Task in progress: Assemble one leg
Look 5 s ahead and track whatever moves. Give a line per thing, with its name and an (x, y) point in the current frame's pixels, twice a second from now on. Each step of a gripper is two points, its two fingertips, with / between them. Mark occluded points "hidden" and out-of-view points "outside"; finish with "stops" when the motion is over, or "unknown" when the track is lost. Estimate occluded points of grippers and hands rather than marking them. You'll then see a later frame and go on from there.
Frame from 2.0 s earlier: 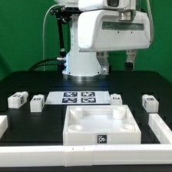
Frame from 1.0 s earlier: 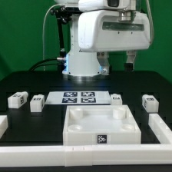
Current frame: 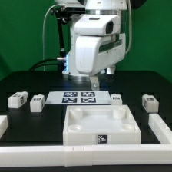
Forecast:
white square tabletop: (101, 126) (101, 126) (101, 126) (101, 126) (101, 126) (99, 124) (102, 126) (105, 127) (110, 129) (116, 130) (121, 131)
gripper: (98, 89)/(108, 82) (98, 101)/(98, 91) (97, 104)/(97, 94) (96, 111)/(96, 99) (94, 115)/(94, 105) (95, 110)/(95, 109) (95, 110)/(95, 109) (97, 111)/(97, 110) (111, 116)/(110, 114) (112, 116)/(112, 115) (113, 120)/(111, 112)

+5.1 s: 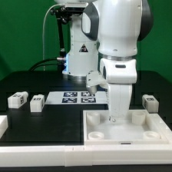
gripper: (113, 121)/(111, 111) (113, 122)/(111, 110) (112, 116)/(110, 104) (113, 104)/(114, 94) (108, 103)/(120, 95) (107, 102)/(129, 98) (129, 95)/(150, 91) (141, 96)/(162, 93) (137, 94)/(159, 91) (137, 94)/(158, 93) (138, 100)/(158, 99)

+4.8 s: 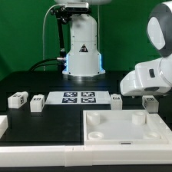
white table leg with markers: (150, 103) (150, 103) (151, 103) (150, 103) (145, 89) (140, 82) (144, 84) (141, 81) (135, 77) (142, 82) (157, 94)
gripper: (137, 97)/(158, 96) (139, 102)/(159, 101) (144, 103)/(155, 102) (145, 102)/(154, 102) (140, 86)/(149, 85) (134, 81)/(143, 79) (137, 85)/(147, 84) (133, 82)/(144, 81) (126, 77)/(137, 76) (133, 83)/(144, 81) (150, 95)/(162, 93)

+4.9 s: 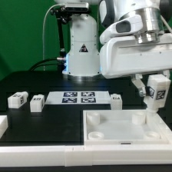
white table leg with markers: (157, 94) (159, 94) (157, 101) (156, 108) (158, 113) (157, 117) (154, 119) stops
gripper: (146, 95)/(158, 93) (151, 95)/(163, 94) (146, 102)/(158, 100) (147, 110)/(159, 108) (149, 114)/(161, 112) (147, 118)/(159, 116) (144, 120)/(156, 119) (143, 121)/(156, 119) (135, 123)/(162, 119) (135, 123)/(163, 119) (136, 125)/(163, 120)

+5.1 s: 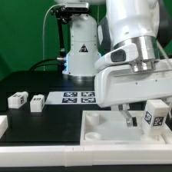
white square tabletop: (120, 132) (120, 132) (120, 132) (121, 132) (123, 132) (124, 133) stops
white table leg with markers: (155, 120) (156, 120) (156, 120) (153, 120) (154, 120) (151, 120) (151, 120) (153, 119) (152, 120) stops
gripper: (138, 122)/(165, 117) (143, 116)/(170, 109) (141, 116)/(170, 110) (143, 116)/(163, 112) (146, 115)/(161, 113) (144, 115)/(159, 115) (144, 113)/(156, 116) (151, 111)/(157, 115) (149, 110)/(162, 117) (142, 112)/outside (138, 114)/outside

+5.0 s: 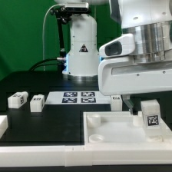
gripper: (138, 114)/outside (142, 115)/(169, 112) (147, 114)/(162, 113) (147, 113)/(161, 114) (155, 112)/(162, 115) (151, 111)/(165, 117) (143, 113)/outside (140, 115)/outside (137, 118)/(169, 113) (146, 116)/(160, 114) (145, 116)/(160, 115)

